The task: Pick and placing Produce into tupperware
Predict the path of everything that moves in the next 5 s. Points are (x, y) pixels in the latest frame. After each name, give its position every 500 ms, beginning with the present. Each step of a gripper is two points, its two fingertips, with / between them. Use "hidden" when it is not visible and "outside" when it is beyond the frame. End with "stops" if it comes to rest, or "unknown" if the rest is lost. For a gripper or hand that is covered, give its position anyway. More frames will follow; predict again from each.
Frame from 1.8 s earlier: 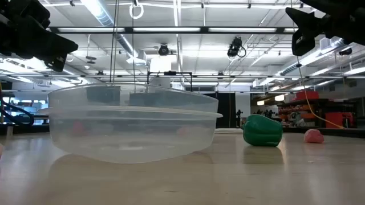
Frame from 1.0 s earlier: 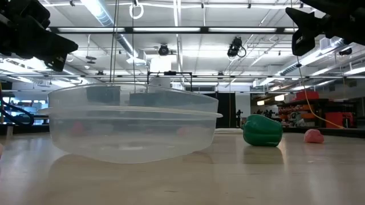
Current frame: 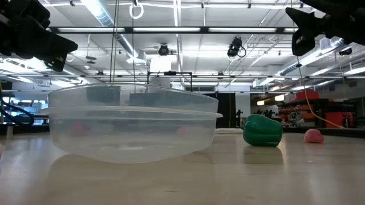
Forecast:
robot's left gripper: (77, 48)/(75, 47) (77, 49)/(75, 47) (77, 49)/(75, 47) (77, 48)/(75, 47) (82, 35)/(80, 34) (83, 33)/(81, 30) (85, 32)/(84, 31) (93, 40)/(93, 39) (96, 43)/(95, 42) (95, 45)/(95, 44) (94, 55)/(94, 54)
robot's right gripper: outside/(285, 10) outside/(286, 10) outside/(286, 10) outside/(286, 10) outside/(287, 3) (275, 20)/(273, 26) (274, 23)/(273, 31) (267, 40)/(267, 47) (267, 40)/(265, 50) (268, 54)/(270, 63) (273, 42)/(278, 52)

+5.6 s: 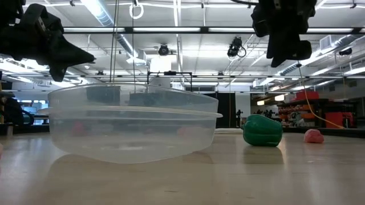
red toy radish: hidden hidden hidden hidden hidden hidden hidden (319, 100) (224, 59) (151, 60) (142, 81)
robot's left gripper: (93, 60)/(93, 59) (93, 61)/(92, 60) (91, 64)/(91, 63) (91, 76)/(90, 75) stops
robot's right gripper: (267, 59)/(272, 68) (314, 74)/(327, 83) outside outside outside outside outside (292, 97)/(313, 111) (208, 50)/(219, 70) (132, 52)/(147, 77) (129, 97)/(147, 109)

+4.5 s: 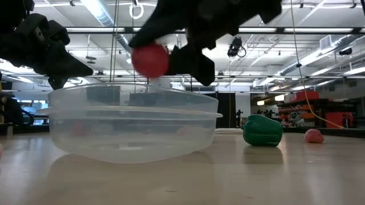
red toy radish: (151, 60) (142, 81) (134, 102) (125, 122) (124, 126) stops
green bell pepper: (263, 130) (263, 130) (263, 130) (263, 130) (263, 130) (263, 130) (258, 126) (253, 122) (215, 77) (173, 98) (153, 119)
robot's left gripper: (92, 74)/(91, 73) (91, 75)/(91, 74) (91, 75)/(91, 75) (91, 76)/(91, 76) (91, 81)/(90, 80) stops
robot's right gripper: (132, 52)/(147, 77) (129, 97)/(147, 109) (131, 93)/(151, 107) (196, 77)/(209, 92) (249, 96)/(253, 96) (251, 125)/(257, 119) (264, 146)/(269, 136) (258, 145)/(267, 137) (200, 78)/(214, 87) (138, 66)/(152, 85) (141, 82)/(154, 92)

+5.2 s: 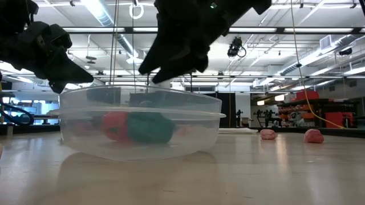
robot's left gripper: (93, 81)/(92, 79) (81, 110)/(83, 106) (76, 114)/(80, 111) (57, 101)/(62, 100) (52, 112)/(57, 113) (53, 116)/(58, 118) (55, 118)/(59, 120) (56, 118)/(58, 119) (56, 118)/(59, 119) (55, 130)/(57, 131) (55, 129)/(59, 131)
robot's right gripper: (141, 71)/(154, 80) (149, 41)/(160, 53) (151, 43)/(161, 54) (154, 47)/(163, 57) stops

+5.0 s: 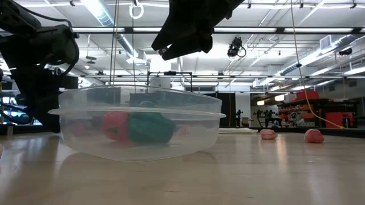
red toy strawberry: (77, 128) (77, 128) (81, 127) (82, 127) (83, 127) (83, 127) (105, 106) (129, 81) (150, 90) (180, 118) (192, 130)
robot's left gripper: (55, 129)/(59, 131) (60, 129)/(62, 130) (78, 113)/(79, 114) (74, 114)/(77, 115) (70, 119)/(74, 121) (73, 121)/(74, 122) (111, 100)/(111, 100) (108, 63)/(108, 63) (148, 78)/(147, 76) (126, 90)/(124, 90) (107, 75)/(105, 78)
robot's right gripper: (154, 48)/(164, 58) (154, 48)/(164, 58) (154, 48)/(164, 58) (154, 48)/(164, 58) (154, 48)/(164, 58) (154, 48)/(164, 58) (154, 48)/(164, 58) (193, 65)/(199, 70) (191, 62)/(198, 69) (192, 68)/(200, 73) (190, 105)/(199, 111)

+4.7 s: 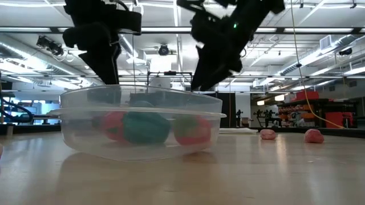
clear plastic tupperware: (140, 122) (140, 122) (140, 122) (140, 122) (140, 122) (140, 122) (140, 122) (156, 109) (169, 118) (170, 124) (170, 124)
red toy radish: (121, 126) (121, 126) (121, 126) (121, 126) (121, 126) (121, 126) (121, 126) (139, 123) (154, 125) stops
green bell pepper: (146, 127) (146, 127) (146, 127) (146, 127) (146, 127) (146, 127) (146, 127) (165, 116) (183, 122) (185, 126) (185, 126)
red toy strawberry: (192, 130) (192, 130) (192, 130) (192, 130) (192, 130) (192, 130) (192, 130) (206, 125) (220, 128) stops
small pink lump: hidden hidden hidden hidden hidden (178, 67) hidden hidden hidden (309, 115) hidden
robot's left gripper: (116, 86)/(114, 88) (104, 61)/(104, 63) (94, 32)/(95, 31) (106, 14)/(106, 11) (117, 12)/(116, 10) (115, 13)/(115, 11) (116, 13)/(116, 10) (115, 14)/(115, 12) stops
robot's right gripper: (193, 88)/(202, 91) (191, 108)/(199, 114) (176, 120)/(186, 124) (183, 136)/(193, 136) (186, 134)/(192, 134) (175, 53)/(175, 55) (166, 70)/(167, 77) (177, 89)/(182, 96) (216, 123)/(224, 124) (280, 124)/(289, 128) outside

